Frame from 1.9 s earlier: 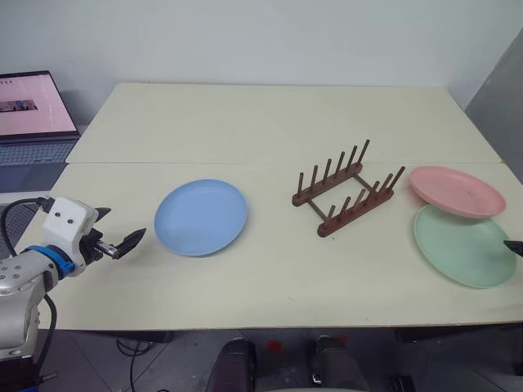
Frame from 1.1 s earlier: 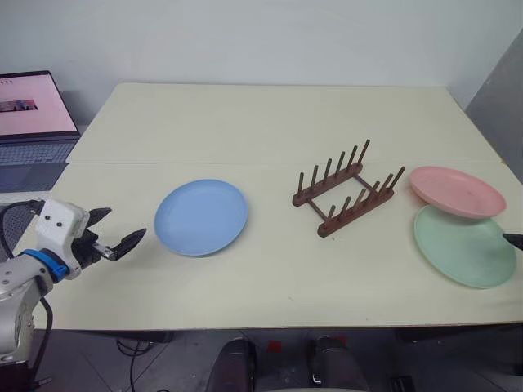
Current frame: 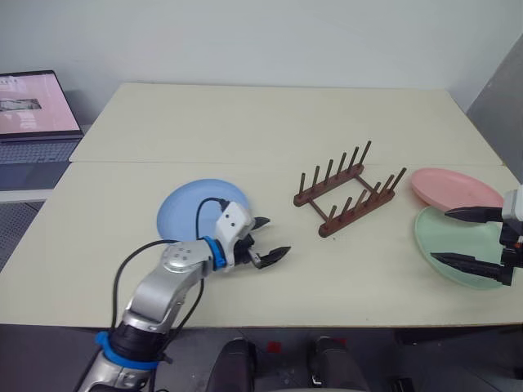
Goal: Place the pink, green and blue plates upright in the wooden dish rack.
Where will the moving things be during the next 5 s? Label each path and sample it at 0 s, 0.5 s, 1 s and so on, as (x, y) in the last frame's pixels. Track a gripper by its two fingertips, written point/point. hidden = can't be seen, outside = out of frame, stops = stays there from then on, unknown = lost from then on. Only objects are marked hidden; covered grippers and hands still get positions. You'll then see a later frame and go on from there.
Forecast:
wooden dish rack: (349, 194) (349, 194) (355, 194) (341, 197) (363, 224) (368, 222) (367, 221) (366, 219) (366, 214) (365, 206) (363, 205)
left gripper: (270, 220)/(291, 247) (309, 218)/(330, 243) (328, 219)/(341, 233) (311, 222)/(319, 233) (318, 239)/(321, 254) (320, 235)/(323, 250) (296, 228)/(298, 251) (315, 265)/(315, 269) (323, 240)/(326, 244) (323, 229)/(325, 233) (304, 214)/(311, 240)
right gripper: (445, 213)/(431, 254) (434, 216)/(420, 256) (428, 217)/(413, 257) (436, 224)/(420, 264) (440, 237)/(425, 277) (439, 238)/(423, 278) (431, 238)/(416, 272) (405, 254)/(402, 262) (394, 247)/(392, 251) (390, 239)/(388, 242) (430, 216)/(418, 241)

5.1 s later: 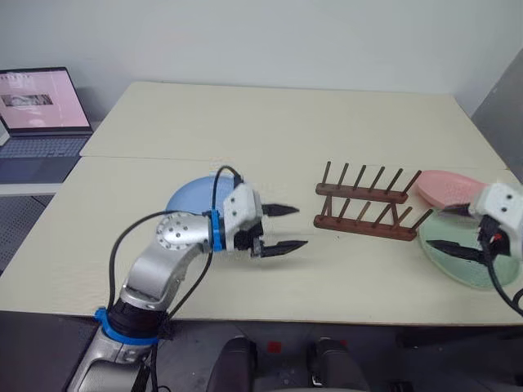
pink plate: (458, 193) (458, 193) (463, 154) (469, 106) (449, 139) (439, 155) (429, 172) (422, 181) stops
green plate: (466, 246) (466, 246) (466, 246) (466, 246) (466, 246) (466, 246) (466, 246) (466, 246) (468, 246) (499, 233) hidden
left gripper: (299, 211)/(308, 242) (332, 189)/(339, 238) (330, 185)/(339, 235) (325, 179)/(335, 228) (333, 185)/(335, 238) (337, 196)/(336, 251) (341, 208)/(336, 263) (346, 222)/(336, 279) (350, 238)/(335, 297) (342, 238)/(329, 297) (308, 204)/(306, 257)
right gripper: (440, 211)/(426, 242) (454, 207)/(445, 221) (462, 174)/(455, 183) (472, 131)/(467, 136) (454, 152)/(448, 154) (464, 187)/(447, 198) (473, 222)/(447, 242) (458, 252)/(428, 279) (442, 255)/(429, 266) (464, 249)/(463, 254) outside

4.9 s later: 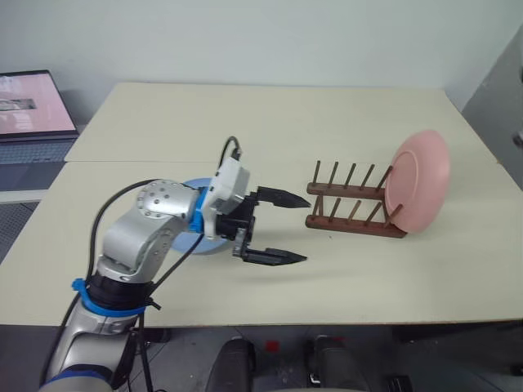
green plate: hidden (400, 82) (391, 157) (384, 160) (386, 167) (382, 179) stops
blue plate: (203, 216) (203, 216) (203, 216) (203, 216) (203, 216) (203, 216) (203, 216) (206, 213) (221, 211) (245, 164) (263, 129)
left gripper: (311, 205)/(307, 258) (300, 201)/(299, 252) (316, 205)/(314, 261) (320, 204)/(318, 261) (323, 203)/(320, 261) (317, 195)/(320, 248) (175, 165)/(209, 181) (182, 202)/(193, 210) (190, 216)/(193, 220) (205, 172)/(208, 176) (220, 138)/(224, 142)
right gripper: outside (406, 96)/(399, 97) (401, 149)/(395, 149) (394, 151)/(388, 151) (399, 153)/(392, 154) (432, 122)/(400, 137) (369, 138)/(355, 189) (348, 152)/(341, 202) (335, 159)/(332, 209) (311, 155)/(309, 204) (280, 152)/(283, 187)

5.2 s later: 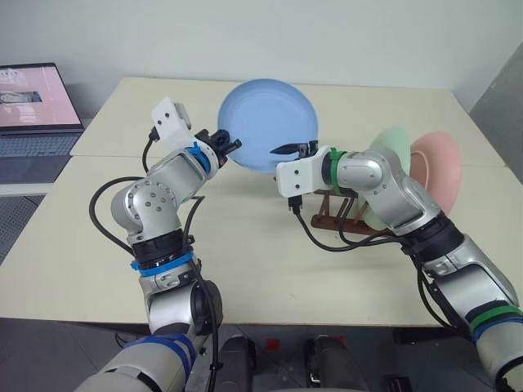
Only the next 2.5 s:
blue plate: (268, 126) (266, 119) (286, 93) (337, 109) (342, 146) (338, 168)
left gripper: (226, 134)/(229, 139) (218, 136)/(225, 143) (209, 147)/(229, 168) (243, 170)/(254, 208) (258, 168)/(264, 211) (263, 168)/(269, 211)
right gripper: (270, 152)/(275, 178) (270, 161)/(272, 165) (286, 127)/(281, 134) (337, 119)/(330, 121) (343, 138)/(337, 139) (340, 137)/(330, 137)

